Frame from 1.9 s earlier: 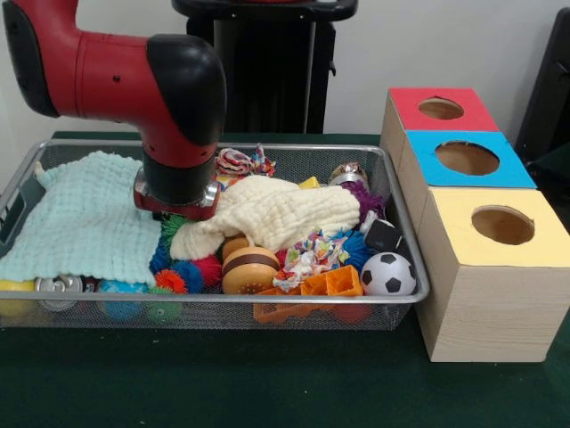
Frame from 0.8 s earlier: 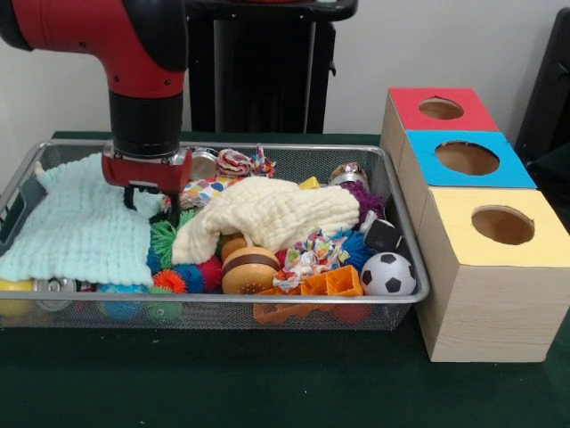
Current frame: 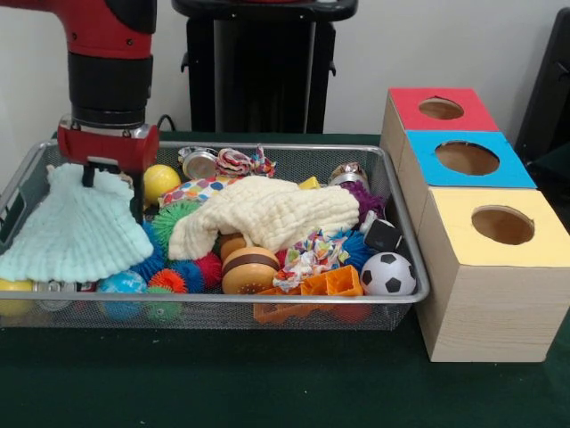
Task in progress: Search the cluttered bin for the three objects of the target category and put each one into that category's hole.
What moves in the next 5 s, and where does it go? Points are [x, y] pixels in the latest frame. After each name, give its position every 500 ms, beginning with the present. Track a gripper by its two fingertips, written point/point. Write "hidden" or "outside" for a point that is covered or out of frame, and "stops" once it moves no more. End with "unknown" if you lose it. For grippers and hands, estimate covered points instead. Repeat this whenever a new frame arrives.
mint green cloth: [75, 228] [67, 224] stops
gripper: [122, 222]/[88, 218] [97, 211]/[82, 209] [90, 209]/[90, 209] [112, 206]/[101, 205] [132, 206]/[98, 202] [133, 206]/[99, 202] [135, 208]/[101, 203] [138, 209]/[104, 205] [146, 212]/[111, 208] [118, 208]/[84, 205] [99, 204]/[66, 200]

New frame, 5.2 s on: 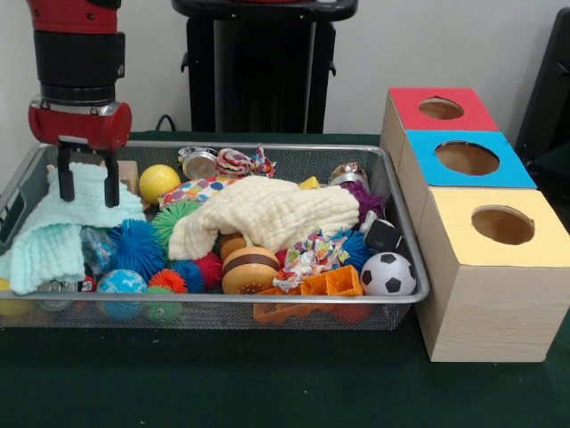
mint green cloth: [64, 222] [64, 222] [64, 222] [67, 222] [69, 222] [68, 222] [68, 222] [68, 222] [64, 220] [58, 213] [57, 212]
gripper: [100, 204]/[67, 200] [106, 209]/[73, 205] [135, 224]/[104, 222] [154, 231]/[124, 230] [157, 233]/[127, 231] [149, 232]/[120, 230] [144, 231]/[114, 229] [144, 231]/[114, 230] [126, 216]/[96, 214] [91, 186]/[61, 184] [89, 187]/[58, 186]

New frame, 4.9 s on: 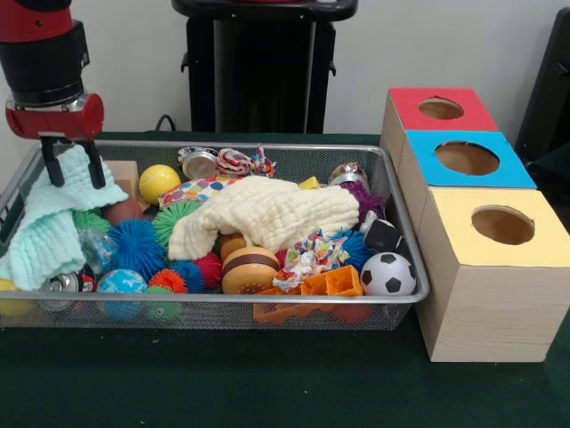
gripper: [88, 187]/[57, 186] [89, 188]/[58, 187] [90, 190]/[60, 189] [91, 193]/[60, 192] [73, 169]/[41, 169] [70, 123]/[39, 122] [98, 113]/[67, 113] [114, 118]/[84, 118] [131, 124]/[101, 126] [154, 133]/[124, 136] [160, 135]/[131, 139]

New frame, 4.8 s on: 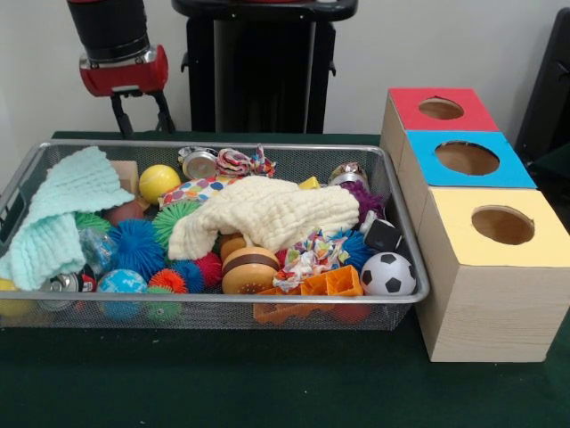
gripper: [159, 135]/[130, 139] [157, 134]/[128, 137] [158, 143]/[128, 146] [150, 176]/[119, 179] [140, 208]/[108, 210] [142, 232]/[111, 235] [152, 238]/[122, 241] [149, 241]/[120, 244] [137, 237]/[107, 239] [129, 211]/[97, 213] [134, 193]/[101, 194]

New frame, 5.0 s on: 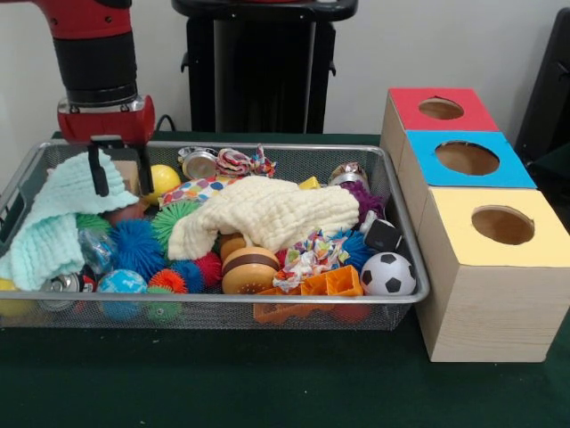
mint green cloth: [60, 215] [60, 215] [60, 215] [60, 214] [58, 213] [58, 213] [59, 214] [59, 215] [58, 220] [58, 229] [58, 235]
gripper: [136, 193]/[103, 195] [142, 196]/[109, 197] [134, 193]/[102, 194] [125, 193]/[94, 193] [105, 187]/[75, 187] [96, 174]/[66, 172] [99, 174]/[69, 173] [123, 193]/[91, 193] [121, 219]/[89, 219] [107, 242]/[75, 242] [107, 251]/[76, 251]

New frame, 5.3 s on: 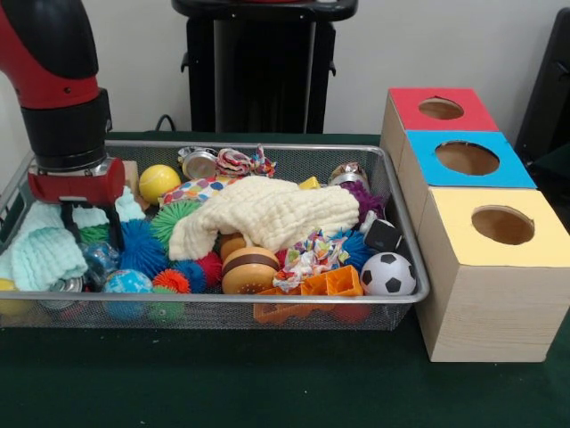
mint green cloth: [58, 235] [57, 235] [59, 234] [60, 228] [61, 225] stops
crumpled clear blue plastic bottle: [99, 262] [98, 262] [102, 259] [98, 251] stops
soda can: [62, 291] [61, 290] [61, 289] [74, 286] stops
gripper: [107, 252]/[76, 251] [106, 253]/[75, 252] [114, 247]/[83, 247] [110, 231]/[77, 232] [113, 221]/[77, 223] [112, 220]/[76, 222] [117, 224]/[82, 226] [137, 237]/[103, 241] [152, 253]/[119, 257] [163, 257]/[131, 262] [157, 257]/[124, 261]

